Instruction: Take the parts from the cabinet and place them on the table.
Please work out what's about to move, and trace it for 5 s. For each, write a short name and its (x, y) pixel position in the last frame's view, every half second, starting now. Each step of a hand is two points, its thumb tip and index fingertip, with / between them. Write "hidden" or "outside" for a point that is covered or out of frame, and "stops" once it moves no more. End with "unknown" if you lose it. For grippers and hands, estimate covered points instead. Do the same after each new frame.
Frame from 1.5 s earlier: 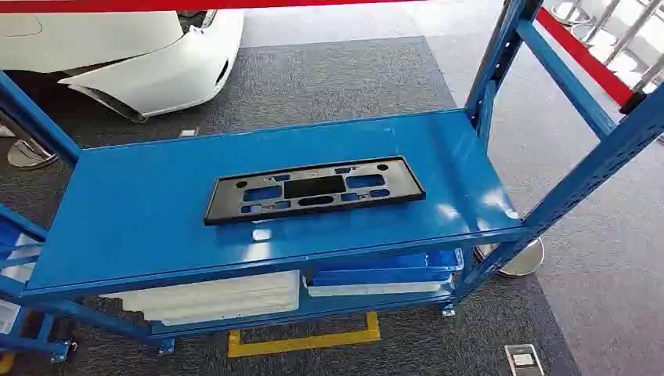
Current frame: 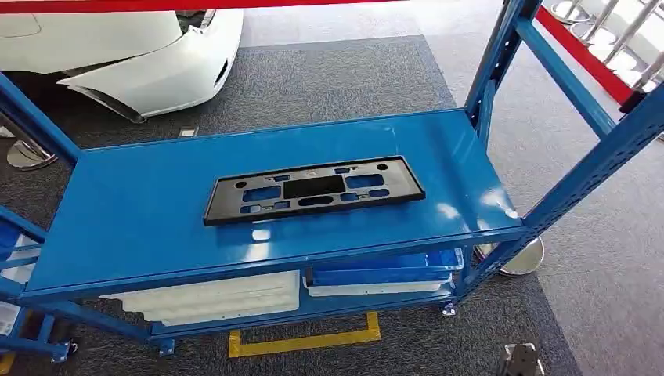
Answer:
right robot hand: outside outside (447, 311)/(486, 312) (444, 309)/(482, 309) (436, 289)/(475, 288) (410, 273)/(436, 261) (398, 268)/(421, 255) (393, 266)/(394, 260) (369, 273)/(352, 273) (344, 280)/(310, 285) (324, 281)/(279, 290)

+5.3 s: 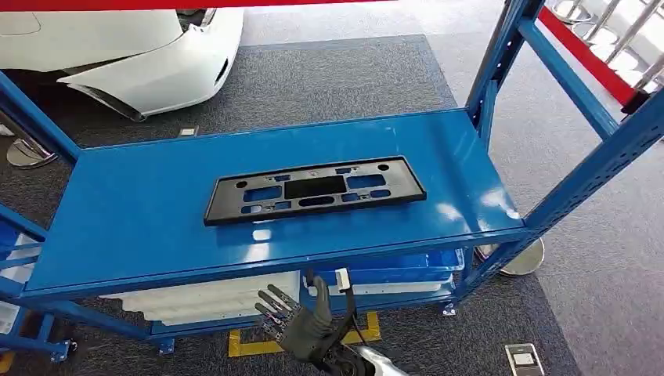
right robot hand: (317, 276)/(270, 286) (316, 248)/(277, 252) (320, 228)/(267, 220) (351, 226)/(317, 208) (383, 223)/(367, 195) (406, 224)/(407, 183) (399, 236)/(401, 177) (399, 233)/(398, 175) (400, 227)/(394, 173) (396, 219)/(385, 165) (375, 216)/(356, 167)

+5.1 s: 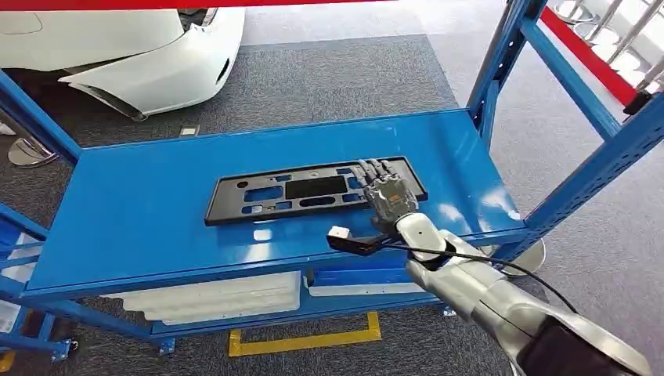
black license plate holder: (313, 190) (326, 193) (338, 189) (346, 163) (323, 156) (300, 162) (301, 167) (310, 167) (313, 166) (302, 161) (313, 157)
right robot hand: (372, 216)/(352, 167) (375, 214)/(364, 185) (385, 210)/(376, 189) (390, 184)/(377, 155) (382, 175)/(362, 140) (371, 178)/(348, 140) (374, 182)/(352, 144) (382, 183)/(362, 145) (385, 181)/(367, 144) (378, 173)/(361, 136) (387, 171)/(372, 136)

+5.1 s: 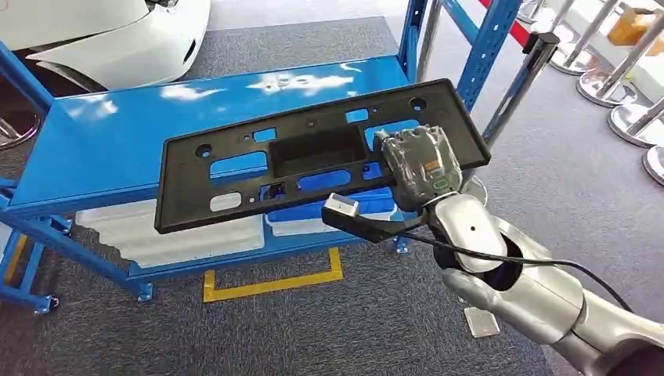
black license plate holder: (319, 156) (314, 155) (319, 154) (319, 154) (333, 151) (329, 145) (331, 146) (339, 145) (346, 143) stops
right robot hand: (392, 171)/(377, 136) (385, 171)/(371, 135) (391, 169)/(376, 134) (391, 169)/(376, 136) (405, 171)/(391, 138) (398, 165)/(385, 132) (404, 167)/(391, 134) (410, 168)/(398, 135) (416, 169)/(404, 136) stops

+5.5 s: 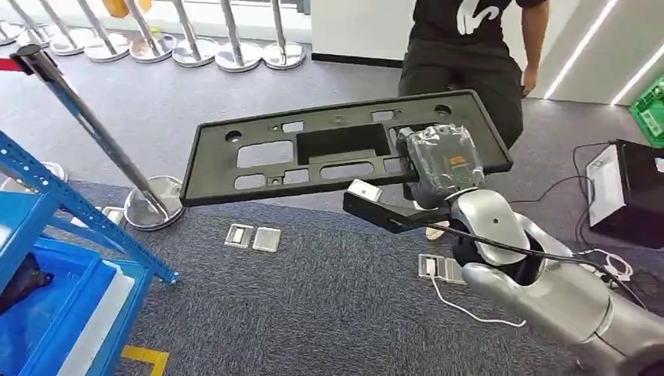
black license plate holder: (344, 148) (345, 150) (321, 151) (314, 149) (312, 148) (308, 146) (306, 144) (304, 148) (309, 149) (314, 149) (317, 146)
right robot hand: (414, 169)/(400, 134) (417, 172)/(402, 136) (400, 166)/(383, 130) (398, 163)/(380, 128) (397, 163)/(378, 126) (394, 162)/(376, 125) (392, 159)/(375, 122) (388, 162)/(369, 125) stops

